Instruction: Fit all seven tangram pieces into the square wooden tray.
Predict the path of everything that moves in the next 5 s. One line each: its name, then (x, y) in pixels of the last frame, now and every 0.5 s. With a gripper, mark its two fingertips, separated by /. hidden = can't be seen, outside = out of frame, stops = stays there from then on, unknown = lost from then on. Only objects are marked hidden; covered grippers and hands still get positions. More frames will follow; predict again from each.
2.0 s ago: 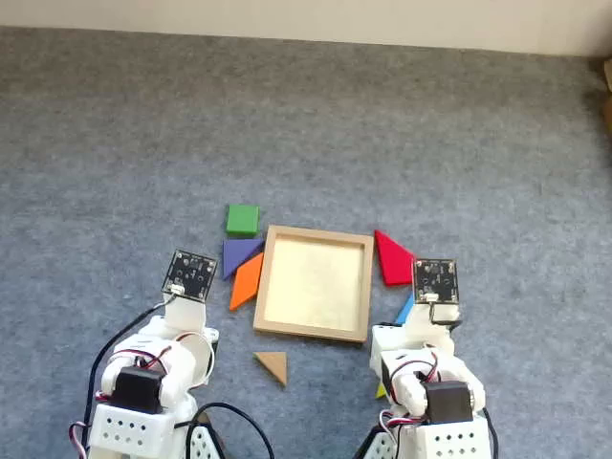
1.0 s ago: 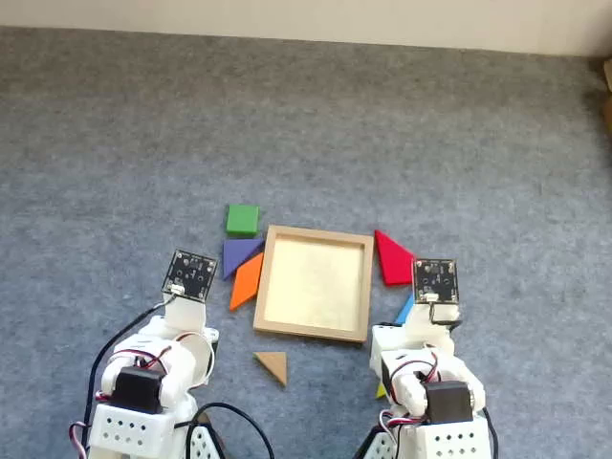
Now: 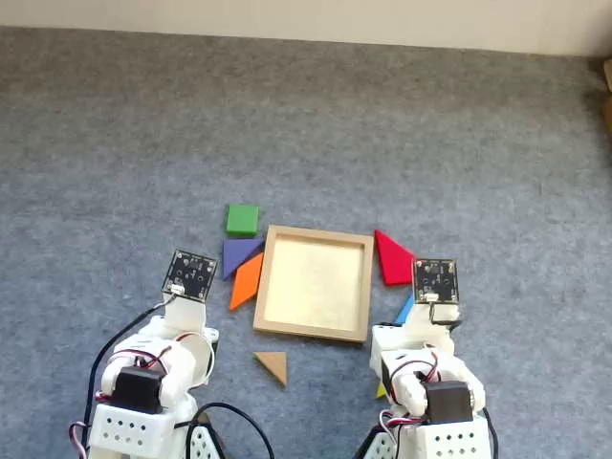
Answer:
right gripper: (413, 330)/(423, 330) (413, 330)/(423, 330) (404, 331)/(414, 330) (415, 324)/(425, 324) (430, 310)/(439, 310) (431, 288)/(441, 287) (416, 265)/(429, 261) (394, 266)/(417, 254) (386, 270)/(420, 251) stops

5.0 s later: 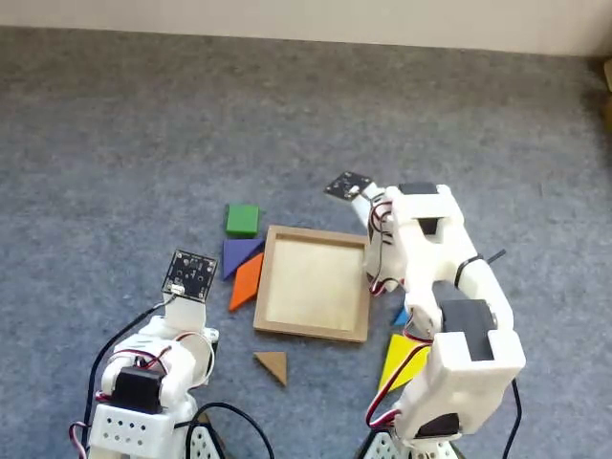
red large triangle: hidden (400, 264) (403, 264) hidden hidden (359, 272) (348, 287) (343, 290) (348, 290) stops
right gripper: (384, 272)/(420, 251) (385, 268)/(418, 251) (387, 268)/(413, 254) (386, 259)/(412, 246) (376, 255)/(403, 244) (342, 270)/(371, 267) (330, 278)/(359, 282) (325, 280)/(354, 286) (329, 280)/(358, 286) (331, 278)/(360, 283) (330, 276)/(363, 281)

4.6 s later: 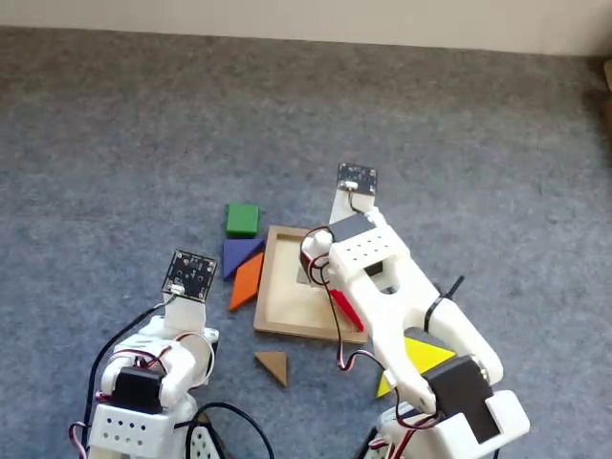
right gripper: (331, 277)/(361, 282) (330, 276)/(363, 281) (330, 275)/(366, 280) (329, 273)/(368, 279) (345, 270)/(387, 277) (361, 269)/(404, 276) (400, 298)/(447, 314) (399, 329)/(449, 343) (400, 337)/(450, 355) (402, 334)/(451, 349) (399, 323)/(450, 327)

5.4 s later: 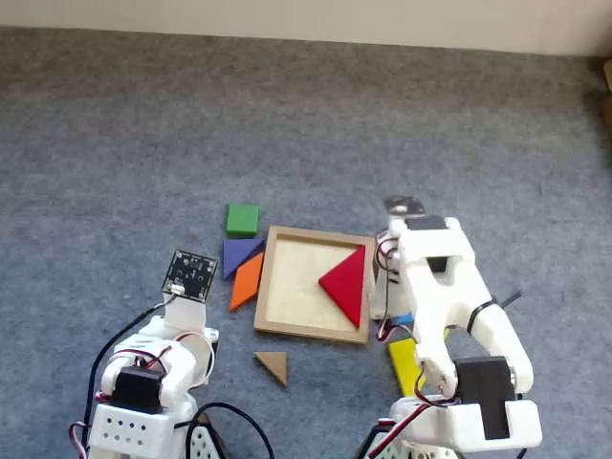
right gripper: (399, 318)/(448, 320) (393, 324)/(443, 343) (400, 335)/(447, 352) (400, 337)/(447, 355) (400, 337)/(444, 354) (399, 337)/(432, 348) (398, 334)/(430, 343) (397, 331)/(428, 339) (398, 333)/(430, 344) (401, 338)/(430, 350) (401, 338)/(429, 353)

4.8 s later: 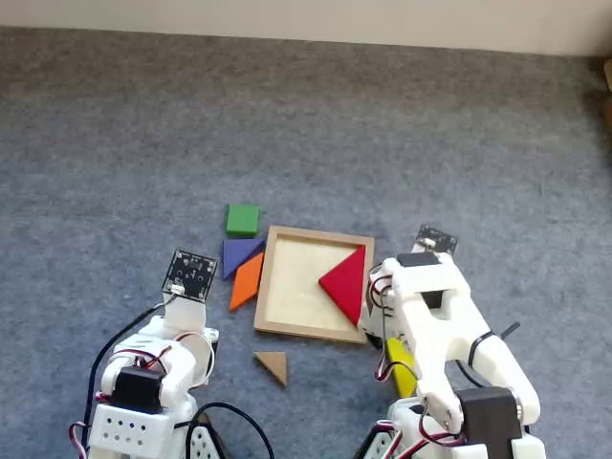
yellow large triangle: (411, 358) (415, 343) (417, 335) (417, 333) (416, 320) (414, 311) (412, 309) (409, 309) (404, 311) (399, 314) (398, 314)
right gripper: (401, 338)/(430, 350) (401, 338)/(427, 356) (412, 323)/(437, 339) (410, 315)/(434, 334) (409, 302)/(433, 321) (408, 293)/(432, 312) (406, 290)/(430, 309) (400, 292)/(425, 309) (392, 295)/(418, 310) (385, 299)/(412, 312) (383, 300)/(410, 314)

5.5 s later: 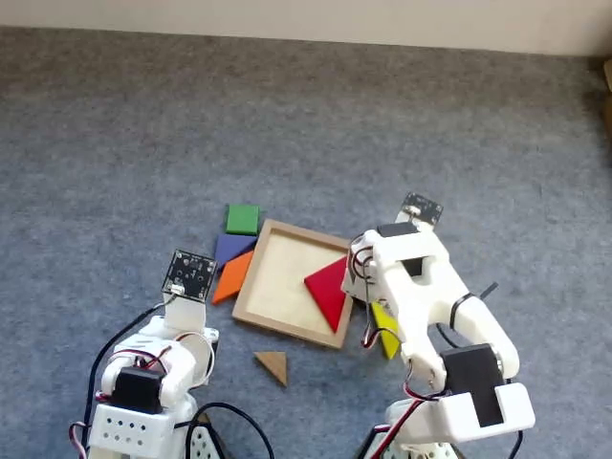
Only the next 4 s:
yellow large triangle: (397, 315) (400, 317) (404, 321) (406, 322) (408, 324) (412, 329) (411, 330) (406, 314) (403, 303)
right gripper: (381, 302)/(408, 316) (385, 305)/(415, 317) (392, 306)/(425, 316) (397, 304)/(432, 313) (398, 308)/(432, 319) (400, 315)/(430, 329) (400, 315)/(426, 328) (397, 307)/(420, 316) (398, 298)/(422, 307)

